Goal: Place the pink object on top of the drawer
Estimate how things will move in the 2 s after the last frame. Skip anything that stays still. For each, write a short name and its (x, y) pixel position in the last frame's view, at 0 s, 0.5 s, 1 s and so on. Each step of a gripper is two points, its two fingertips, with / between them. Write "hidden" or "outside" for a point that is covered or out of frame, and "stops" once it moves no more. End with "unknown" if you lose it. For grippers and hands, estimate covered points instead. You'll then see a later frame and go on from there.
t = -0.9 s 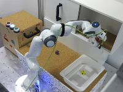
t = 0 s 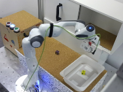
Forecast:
small pinkish-red object: (90, 44) (75, 41) hidden (41, 31) hidden
gripper: (92, 43)/(89, 41) (76, 41)/(74, 39) (60, 36)/(57, 35) (46, 30)/(43, 29) (37, 25)/(34, 25)

